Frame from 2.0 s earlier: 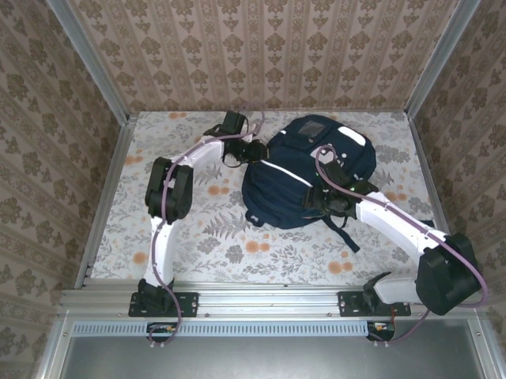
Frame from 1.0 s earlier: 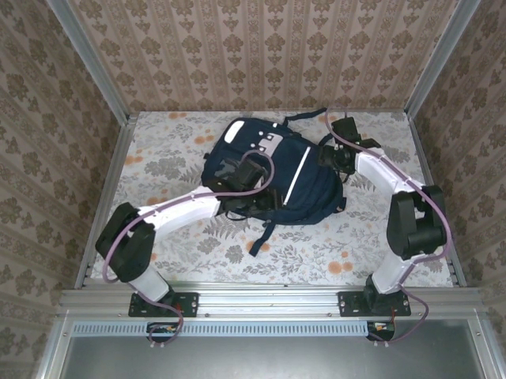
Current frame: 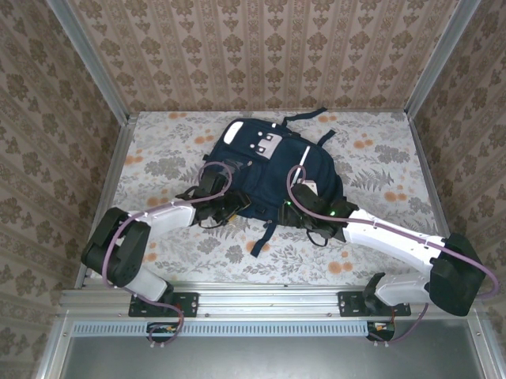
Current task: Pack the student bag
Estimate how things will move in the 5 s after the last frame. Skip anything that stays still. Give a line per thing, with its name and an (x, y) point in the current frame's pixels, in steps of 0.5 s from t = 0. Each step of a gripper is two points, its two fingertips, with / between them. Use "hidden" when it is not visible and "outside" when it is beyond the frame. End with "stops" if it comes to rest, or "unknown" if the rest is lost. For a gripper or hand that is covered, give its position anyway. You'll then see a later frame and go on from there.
navy blue backpack: (274, 171) (274, 171) (275, 171) (277, 170) (277, 169) (277, 169) (277, 169) (272, 169) (259, 168) (252, 167) (253, 167)
robot's left gripper: (236, 214)/(247, 204) (240, 215)/(244, 211) (246, 207)/(246, 207) (249, 209)/(249, 209) (249, 208)/(249, 208) (249, 208)/(250, 208) (250, 208)/(250, 208) (238, 205)/(238, 205) (214, 198)/(214, 198) (230, 210)/(238, 203) (256, 227)/(265, 216)
robot's right gripper: (285, 213)/(303, 213) (280, 212)/(298, 212) (271, 221)/(287, 220) (271, 230)/(279, 230) (266, 220)/(275, 221) (272, 216)/(284, 219) (281, 216)/(281, 216) (287, 218)/(287, 218) (294, 217)/(294, 217) (278, 220)/(278, 220) (277, 221)/(277, 221)

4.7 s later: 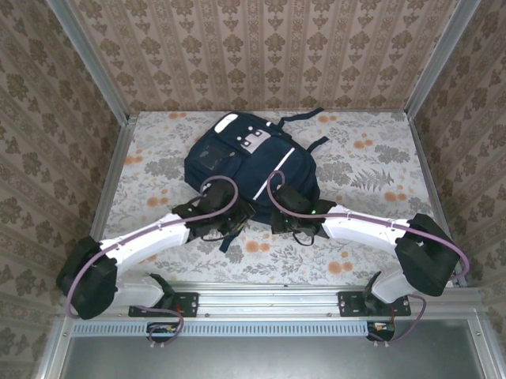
navy blue backpack: (252, 167) (253, 167) (254, 167) (255, 167) (253, 167) (251, 167) (236, 174) (224, 180) stops
robot's left gripper: (243, 221)/(251, 213) (260, 222)/(267, 213) (247, 213)/(247, 213) (250, 218)/(259, 206) (265, 217)/(271, 209) (259, 212)/(259, 211) (226, 216)/(227, 216) (196, 219)/(197, 218) (210, 234)/(220, 222) (250, 226)/(259, 212) (250, 233)/(258, 216)
robot's right gripper: (276, 221)/(276, 221) (278, 220)/(278, 220) (286, 215)/(286, 215) (290, 213)/(290, 213) (292, 214)/(292, 214) (295, 211)/(295, 211) (298, 208)/(298, 208) (288, 208)/(288, 208) (283, 210)/(283, 210) stops

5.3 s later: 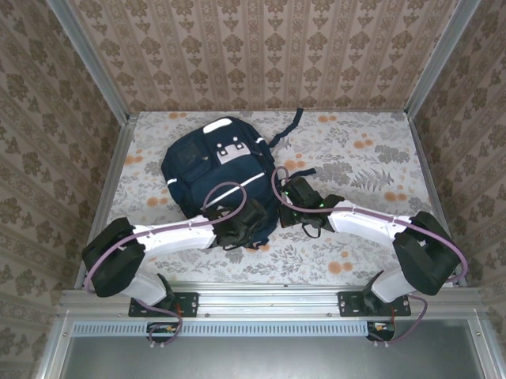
navy blue backpack: (224, 180) (217, 184) (214, 187) (214, 187) (214, 187) (214, 188) (215, 188) (215, 186) (213, 187) (211, 188) (209, 188)
robot's left gripper: (250, 225)/(250, 225) (226, 226)/(226, 226) (209, 230)/(209, 230) (208, 230)/(208, 230) (209, 231)/(209, 231) (206, 230)/(206, 230) (188, 236)/(188, 236) (209, 236)/(215, 225) (245, 232)/(255, 212) (233, 234)/(240, 217) (221, 223)/(221, 223)
robot's right gripper: (283, 212)/(283, 212) (284, 212)/(284, 212) (261, 221)/(269, 217) (252, 234)/(257, 230) (248, 230)/(253, 226) (256, 223)/(256, 223) (273, 203)/(273, 203) (271, 200)/(271, 200) (261, 209)/(261, 209) (258, 211)/(258, 211) (257, 211)/(257, 211)

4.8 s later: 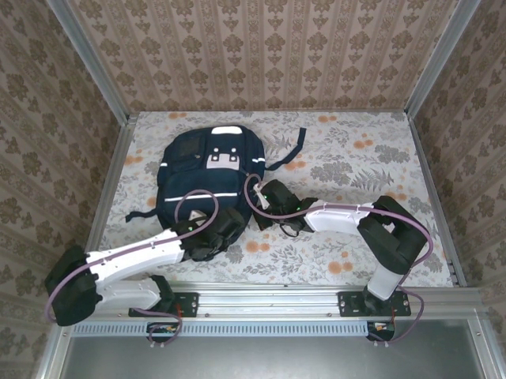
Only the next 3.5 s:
navy blue backpack: (210, 188) (209, 189) (214, 182) (225, 178) stops
robot's left gripper: (227, 225)/(227, 225) (212, 224)/(212, 224) (223, 217)/(223, 217) (236, 210)/(241, 201) (213, 184)/(237, 166) (134, 189)/(161, 177) (141, 186)/(168, 181) (145, 182)/(173, 179)
robot's right gripper: (257, 213)/(257, 213) (261, 199)/(261, 199) (269, 185)/(269, 185) (281, 175)/(293, 172) (307, 160)/(337, 157) (340, 176)/(370, 176) (346, 175)/(374, 177) (341, 176)/(368, 177)

